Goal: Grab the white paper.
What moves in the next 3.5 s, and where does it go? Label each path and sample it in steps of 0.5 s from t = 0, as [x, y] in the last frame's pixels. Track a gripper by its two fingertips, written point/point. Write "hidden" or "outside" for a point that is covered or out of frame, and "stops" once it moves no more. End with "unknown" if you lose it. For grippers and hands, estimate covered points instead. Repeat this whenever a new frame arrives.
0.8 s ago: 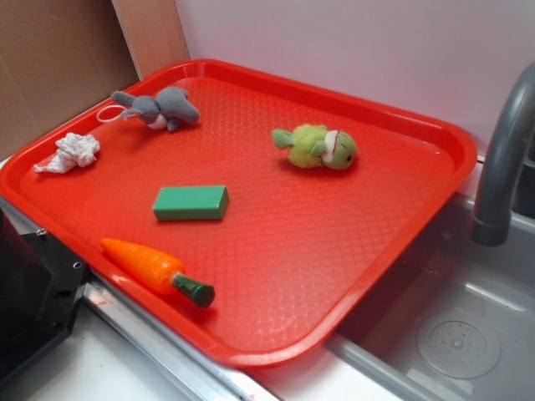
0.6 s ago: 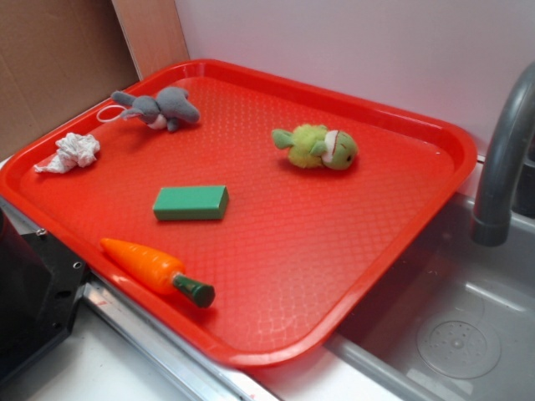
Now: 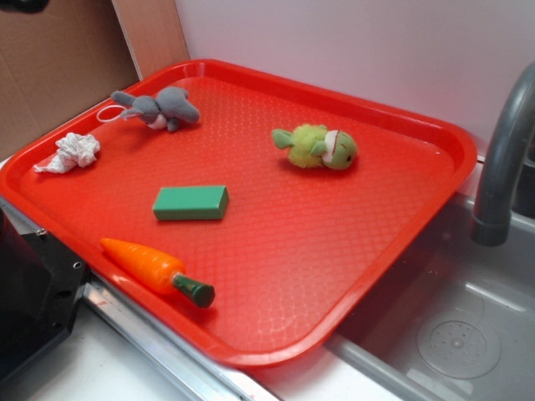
crumpled white paper: [71, 153] [71, 153] [71, 153] [70, 153] [70, 155] [71, 152] [76, 124] [89, 63]
robot's right gripper: outside [12, 61]/[70, 62] [40, 109]/[93, 106] [53, 142]/[105, 143] [69, 154]/[111, 157] [77, 154]/[99, 155] [92, 116]/[112, 120] [119, 42]/[138, 42]

